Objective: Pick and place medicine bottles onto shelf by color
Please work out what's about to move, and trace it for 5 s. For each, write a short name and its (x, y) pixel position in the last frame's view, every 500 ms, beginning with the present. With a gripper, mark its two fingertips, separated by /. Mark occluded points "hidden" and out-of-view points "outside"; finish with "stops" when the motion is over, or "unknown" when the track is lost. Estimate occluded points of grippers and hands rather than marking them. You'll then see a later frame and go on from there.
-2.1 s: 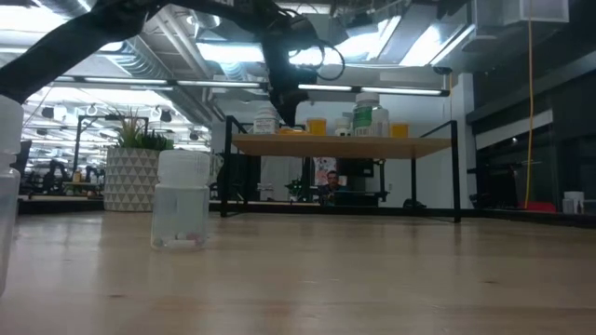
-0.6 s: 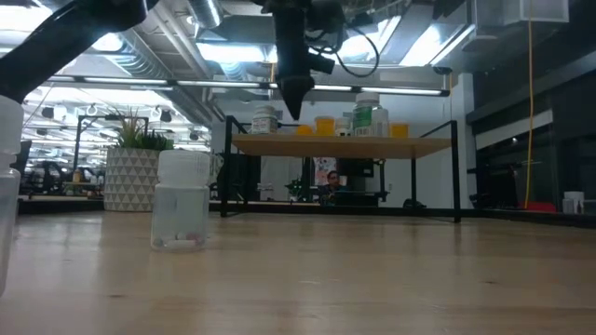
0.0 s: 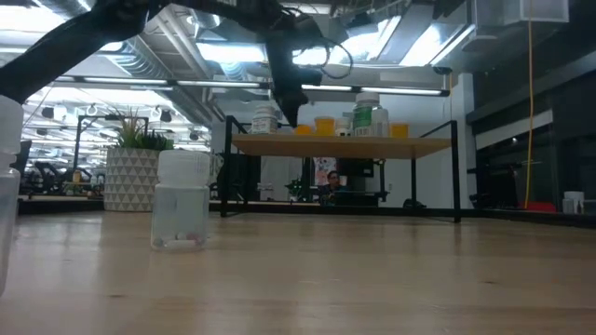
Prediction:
orange pill bottle with white cap: (304, 131) (304, 131) (304, 131) (308, 131) (312, 131) (319, 138) (330, 156) (328, 177) (285, 208) (280, 211) (278, 211)
robot's left gripper: (294, 121)/(296, 125) (302, 122)/(304, 125) (303, 123)/(304, 126) (302, 125)/(301, 127) (299, 113)/(298, 118) (307, 122)/(308, 125) (317, 124)/(317, 128) (317, 117)/(318, 119) (261, 56)/(262, 51) (157, 38)/(155, 30) (179, 128)/(176, 123)
robot's right gripper: (433, 21)/(444, 20) (434, 22)/(444, 20) (434, 22)/(444, 20) (436, 23)/(446, 21) (435, 23)/(444, 22) (435, 23)/(444, 22) (436, 24)/(446, 23) (436, 24)/(445, 23) (420, 10)/(426, 19) (413, 4)/(413, 21) (356, 142)/(358, 154)

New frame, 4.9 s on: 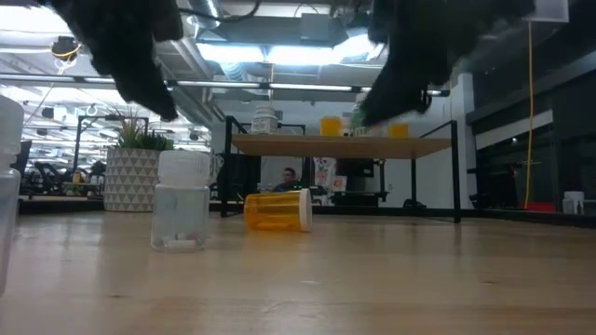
orange pill bottle with white cap: (277, 211) (280, 211) (282, 210) (282, 210) (280, 210) (275, 210) (270, 208) (262, 205) (253, 210) (227, 209) (228, 209)
robot's left gripper: (175, 115)/(174, 107) (191, 154)/(189, 152) (232, 157)/(233, 155) (252, 175)/(254, 173) (250, 182)/(252, 180) (247, 191)/(249, 189) (243, 205)/(243, 203) (241, 204)/(242, 202) (232, 211)/(232, 209) (217, 175)/(216, 172) (195, 189)/(194, 188)
robot's right gripper: (365, 109)/(366, 124) (324, 220)/(330, 214) (329, 205)/(335, 198) (325, 208)/(326, 207) (313, 207)/(314, 207) (303, 202)/(303, 202) (298, 198)/(298, 198) (285, 180)/(286, 180) (275, 173)/(275, 173) (290, 182)/(290, 182) (284, 197)/(285, 197)

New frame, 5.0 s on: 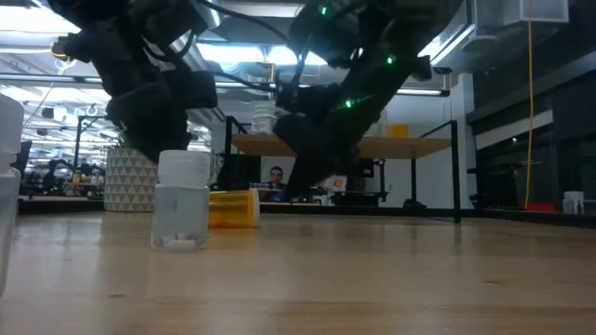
orange pill bottle with white cap: (228, 209) (228, 209) (230, 208) (233, 205) (245, 197) (250, 198) (250, 198) (250, 198) (250, 198) (250, 198) (250, 192)
robot's left gripper: (195, 189)/(194, 188) (188, 193)/(187, 191) (197, 205)/(196, 205) (199, 205)/(198, 204) (220, 208)/(219, 207) (192, 207)/(190, 206) (183, 122)/(181, 118) (148, 99)/(147, 96) (139, 101)/(138, 98) (135, 104)/(133, 102) (136, 104)/(133, 101)
robot's right gripper: (284, 197)/(285, 197) (268, 194)/(269, 194) (261, 191)/(261, 191) (248, 175)/(249, 175) (237, 160)/(238, 160) (259, 138)/(260, 138) (308, 120)/(308, 120) (262, 94)/(263, 95) (222, 112)/(242, 132) (230, 164)/(245, 167) (236, 183)/(250, 182)

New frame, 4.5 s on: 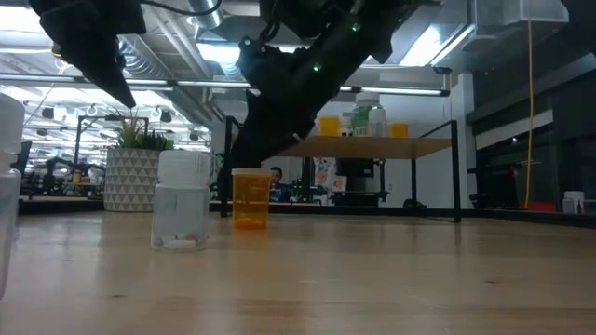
orange pill bottle with white cap: (250, 198) (250, 192) (250, 186) (255, 121) (270, 109) (272, 113) (272, 115) stops
robot's right gripper: (230, 164)/(245, 167) (236, 183)/(250, 182) (238, 181)/(248, 181) (245, 90)/(255, 93) (261, 98)/(272, 102) (263, 100)/(274, 105) (261, 69)/(272, 77) (261, 5)/(271, 33) outside (160, 10)/(198, 64) (126, 36)/(166, 73)

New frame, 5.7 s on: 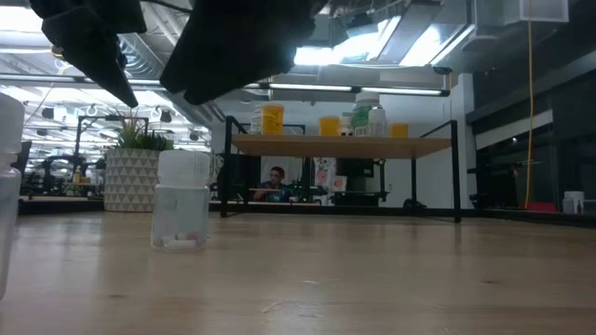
small clear pill bottle: (182, 200) (182, 200) (182, 200) (182, 200) (182, 200) (182, 200) (182, 200) (201, 187) (246, 154) (289, 114) (306, 82)
robot's right gripper: (168, 84)/(191, 99) (124, 53)/(156, 77) (107, 35)/(139, 58) (118, 34)/(158, 76) (150, 105)/(186, 126) (170, 145)/(202, 154) (172, 185)/(204, 183) (162, 186)/(196, 184) (173, 181)/(195, 181) (282, 103)/(293, 100) (299, 71)/(308, 70)

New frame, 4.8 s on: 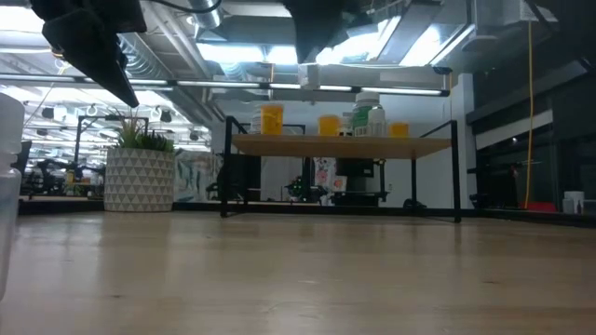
small clear pill bottle: (309, 73) (302, 97) (301, 127) stops
robot's right gripper: (301, 63)/(310, 62) (294, 89)/(303, 90) (294, 122)/(302, 123) (291, 124)/(304, 125) (291, 91)/(305, 95) (286, 14)/(299, 41) outside outside outside outside outside/(10, 64)

